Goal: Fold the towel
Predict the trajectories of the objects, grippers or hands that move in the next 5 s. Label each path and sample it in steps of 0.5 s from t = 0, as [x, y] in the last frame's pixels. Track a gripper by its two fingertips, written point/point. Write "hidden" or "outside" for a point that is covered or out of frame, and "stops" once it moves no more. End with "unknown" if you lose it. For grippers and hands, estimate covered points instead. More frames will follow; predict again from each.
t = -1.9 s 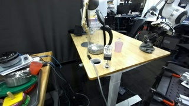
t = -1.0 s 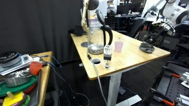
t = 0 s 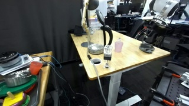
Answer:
gripper: [143, 40]/[138, 38] [143, 43]/[139, 40] [146, 43]/[143, 40] [144, 40]/[142, 36] [144, 40]/[142, 36] [144, 42]/[143, 38] [143, 42]/[143, 38] [142, 43]/[143, 40] [140, 44]/[142, 41] stops

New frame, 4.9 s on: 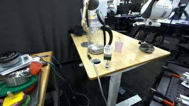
gripper: [140, 44]/[142, 42] [140, 44]/[142, 42] [139, 45]/[143, 44] [137, 45]/[143, 43] [139, 46]/[145, 45] [138, 47]/[144, 45] [138, 46]/[143, 45] [137, 46]/[144, 45] [137, 46]/[144, 45] [139, 46]/[142, 46] [140, 47]/[141, 46]

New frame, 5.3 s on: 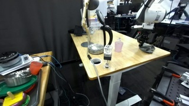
gripper: [140, 47]/[141, 46] [140, 45]/[140, 45] [141, 43]/[141, 43] [147, 40]/[147, 40] [153, 40]/[153, 40] [154, 41]/[155, 42] [149, 44]/[150, 44] [147, 38]/[151, 38] [151, 35]/[158, 35] [153, 36]/[160, 36] [154, 37]/[160, 37]

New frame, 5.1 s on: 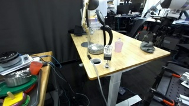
gripper: [154, 38]/[161, 39] [154, 42]/[161, 42] [151, 45]/[158, 45] [150, 47]/[158, 47] [150, 48]/[158, 48] [151, 49]/[155, 49] [151, 49]/[154, 49] [151, 49]/[152, 49] [150, 47]/[151, 47] [149, 44]/[150, 44] [151, 46]/[151, 46]

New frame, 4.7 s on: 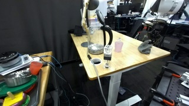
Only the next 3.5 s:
grey towel: [145, 47] [146, 48] [147, 49] [148, 50] stops
gripper: [150, 44]/[150, 44] [151, 46]/[152, 46] [153, 48]/[154, 48] [156, 49]/[156, 49] [154, 47]/[159, 48] [150, 42]/[157, 43] stops

